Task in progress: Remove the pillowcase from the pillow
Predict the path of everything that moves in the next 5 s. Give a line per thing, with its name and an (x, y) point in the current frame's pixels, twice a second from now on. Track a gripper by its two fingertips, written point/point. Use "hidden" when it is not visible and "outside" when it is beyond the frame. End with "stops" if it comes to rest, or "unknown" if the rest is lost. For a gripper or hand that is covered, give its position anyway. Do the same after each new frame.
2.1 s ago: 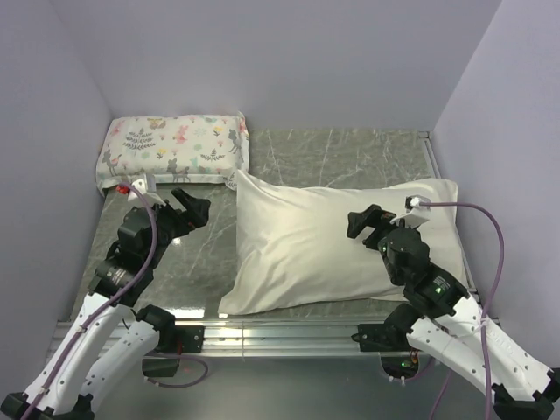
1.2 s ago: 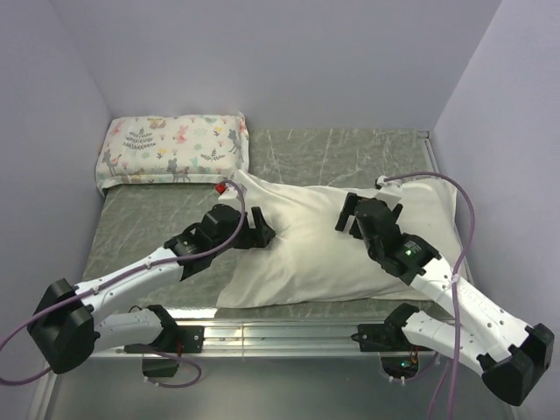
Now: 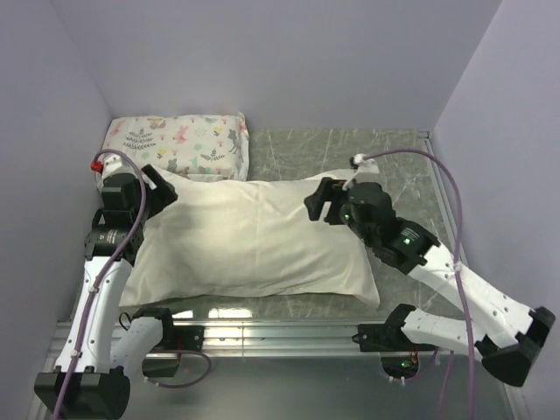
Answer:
robot's left gripper: (148, 201)/(172, 186) (235, 195)/(264, 197) (250, 209)/(250, 209) (225, 202)/(225, 202) (229, 205)/(229, 205) (260, 207)/(281, 211) (309, 220)/(335, 227) (318, 228)/(344, 233) (327, 230)/(346, 233) (344, 238)/(344, 238) (301, 240)/(301, 240)
robot's right gripper: (307, 198)/(331, 199) (352, 213)/(374, 224) (351, 218)/(355, 220) (350, 213)/(368, 225) (358, 217)/(360, 218) (354, 213)/(354, 213) (328, 217)/(328, 217) (323, 208)/(323, 208) (322, 207)/(322, 207) (322, 212)/(323, 213) (339, 209)/(347, 211)

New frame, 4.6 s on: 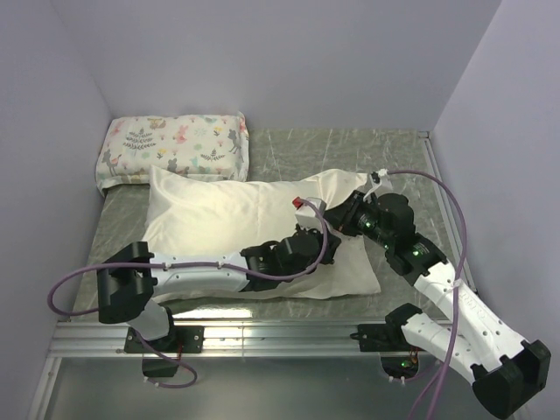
cream satin pillowcase: (254, 238) (246, 237) (237, 231) (226, 223) (220, 220) (221, 220) (221, 221) (221, 222) (229, 218) (240, 211) (245, 209)
white inner pillow: (252, 238) (246, 237) (237, 231) (226, 223) (220, 220) (221, 221) (221, 222) (222, 223) (230, 220) (240, 215) (244, 213)
robot's left gripper: (340, 240)/(340, 240) (297, 241)/(297, 241) (289, 235)/(289, 235) (262, 208)/(262, 208) (266, 217)/(266, 217) (272, 225)/(272, 225) (272, 226)/(272, 226) (276, 229)/(285, 229) (288, 228)/(317, 236) (282, 250)/(282, 251) (266, 263)/(266, 263)
robot's right gripper: (323, 213)/(325, 214) (340, 211)/(346, 213) (336, 235)/(346, 237) (356, 236)/(356, 236) (336, 242)/(339, 243) (337, 215)/(351, 219) (310, 232)/(329, 235) (307, 235)/(307, 235) (312, 221)/(313, 221) (317, 209)/(318, 209) (333, 205)/(335, 206)

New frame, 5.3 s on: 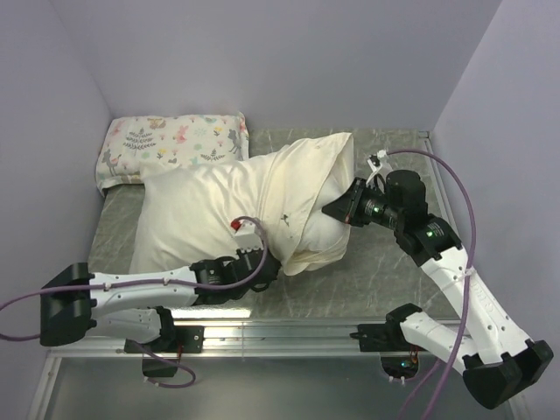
cream satin pillowcase: (245, 209) (245, 209) (245, 209) (244, 209) (242, 208) (240, 207) (239, 222) (241, 233) (241, 233) (240, 231) (236, 230)
white inner pillow: (244, 213) (244, 213) (243, 213) (242, 213) (241, 212) (239, 212) (238, 224) (240, 234) stops
robot's left gripper: (277, 264)/(279, 264) (295, 279)/(305, 280) (301, 295)/(324, 306) (313, 267)/(346, 279) (327, 253)/(332, 255) (317, 268)/(320, 269) (296, 279)/(319, 286) (301, 213)/(329, 219) (304, 168)/(330, 179) (320, 180)/(320, 180) (275, 159)/(275, 159)
robot's right gripper: (324, 208)/(325, 208) (323, 207)/(324, 207) (322, 203)/(323, 204) (320, 204)/(321, 205) (315, 202)/(316, 202) (315, 202)/(316, 202) (322, 234)/(324, 234) (326, 250)/(327, 250) (327, 251)/(328, 251) (326, 246)/(327, 246) (335, 241)/(336, 241)

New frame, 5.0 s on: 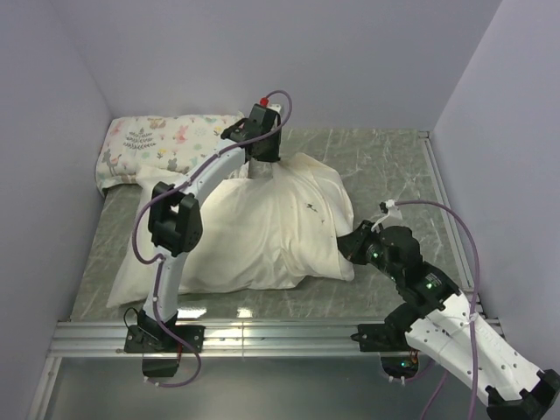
cream satin pillowcase: (236, 230) (245, 226) (255, 215) (359, 161) (342, 147) (327, 150) (328, 148) (329, 148) (328, 149) (329, 152) (330, 155)
white inner pillow: (238, 232) (245, 228) (255, 218) (354, 172) (342, 166) (331, 165) (332, 163) (332, 163) (332, 163) (332, 165) (332, 168)
robot's left gripper: (275, 159)/(275, 159) (252, 146)/(275, 150) (253, 155)/(283, 164) (287, 178)/(294, 180) (264, 199)/(287, 203) (232, 115)/(263, 113) (271, 145)/(301, 147) (283, 146)/(312, 148) (290, 141)/(316, 142) (309, 150)/(309, 150) (300, 153)/(302, 153)
robot's right gripper: (335, 241)/(337, 241) (334, 230)/(336, 231) (335, 199)/(336, 199) (389, 109)/(391, 110) (318, 138)/(320, 138) (298, 159)/(300, 159) (301, 156)/(303, 156) (303, 158)/(304, 158) (295, 164)/(296, 164) (293, 173)/(295, 173) (334, 137)/(357, 129)

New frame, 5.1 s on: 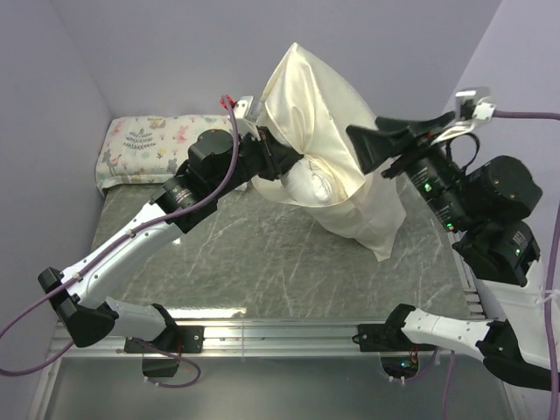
cream satin pillowcase: (330, 155) (329, 156) (328, 158) (329, 162) (327, 174) (326, 180) (333, 196) (336, 197) (337, 181) (336, 173) (335, 168)
white inner pillow: (332, 169) (330, 170) (326, 173) (325, 178) (325, 187) (318, 190) (312, 193) (311, 185) (317, 168) (319, 159) (320, 155)
robot's left gripper: (300, 154)/(302, 154) (299, 155)/(301, 156) (285, 171)/(287, 172) (280, 188)/(282, 189) (297, 210)/(299, 212) (300, 219)/(302, 221) (273, 214)/(276, 215) (258, 184)/(261, 184) (269, 157)/(272, 157) (263, 150)/(266, 150) (270, 146)/(273, 146)
robot's right gripper: (343, 124)/(370, 117) (283, 105)/(313, 97) (309, 91)/(309, 91) (341, 70)/(341, 70) (285, 83)/(289, 82) (263, 96)/(266, 95) (307, 126)/(307, 126) (322, 135)/(337, 138) (351, 105)/(374, 112) (329, 175)/(349, 173) (329, 206)/(329, 206)

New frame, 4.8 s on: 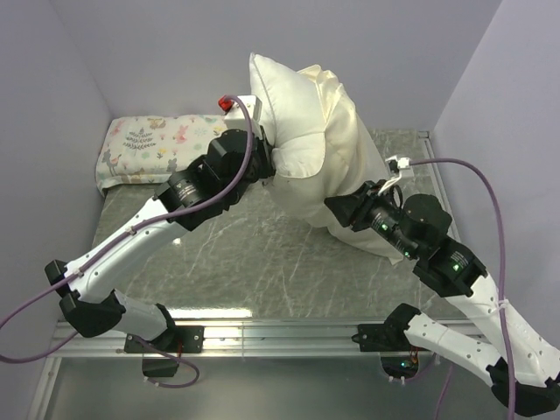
cream satin pillowcase: (335, 170) (334, 165) (334, 165) (336, 164) (341, 162) (332, 169) (317, 179) (335, 186) stops
white inner pillow: (320, 157) (318, 151) (319, 152) (320, 153) (318, 154) (304, 160) (284, 184) (306, 199) (312, 199) stops
robot's left gripper: (270, 149)/(273, 149) (268, 142)/(271, 142) (271, 144)/(273, 144) (273, 147)/(276, 148) (271, 157)/(274, 157) (253, 168)/(256, 168) (218, 203)/(220, 202) (199, 230)/(216, 220) (213, 212)/(238, 202) (257, 211)/(261, 210) (259, 220)/(259, 220)
robot's right gripper: (326, 198)/(331, 197) (331, 229)/(337, 229) (333, 199)/(347, 198) (321, 192)/(321, 192) (332, 220)/(332, 220) (334, 224)/(334, 224) (330, 226)/(330, 226) (335, 232)/(335, 232) (329, 239)/(329, 239) (329, 239)/(330, 239) (295, 175)/(317, 172)

